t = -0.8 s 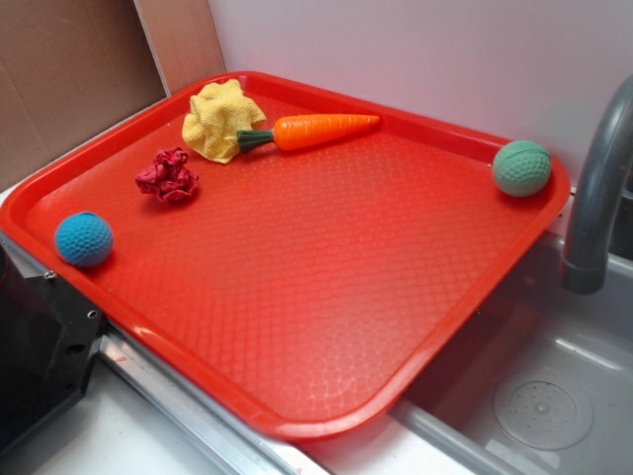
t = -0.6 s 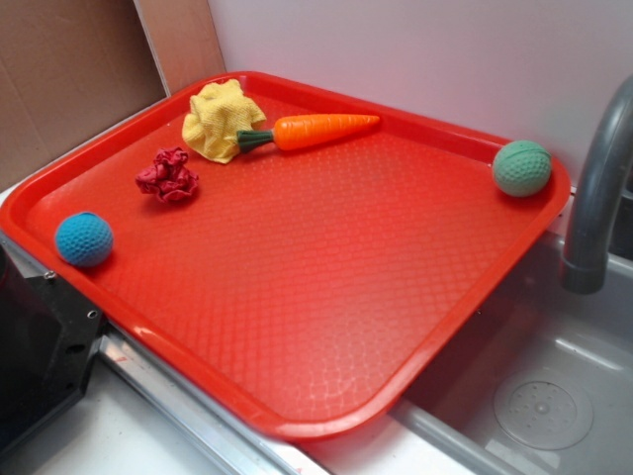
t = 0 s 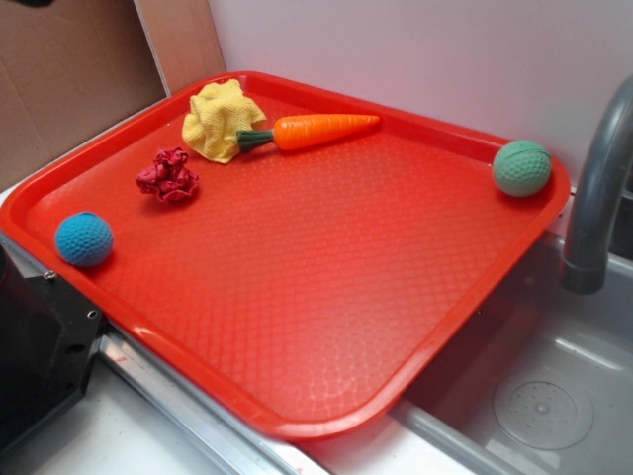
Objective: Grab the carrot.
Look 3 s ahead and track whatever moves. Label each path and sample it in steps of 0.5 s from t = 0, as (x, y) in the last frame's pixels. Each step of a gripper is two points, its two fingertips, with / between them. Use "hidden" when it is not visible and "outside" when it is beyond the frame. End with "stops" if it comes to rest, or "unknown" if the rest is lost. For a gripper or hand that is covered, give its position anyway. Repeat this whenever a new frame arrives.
robot's right gripper: outside/(43, 0) outside/(83, 12) (136, 17)/(174, 46) (223, 58)/(252, 90) (267, 98)/(292, 133) (298, 123)/(317, 156) (299, 130)/(312, 156)

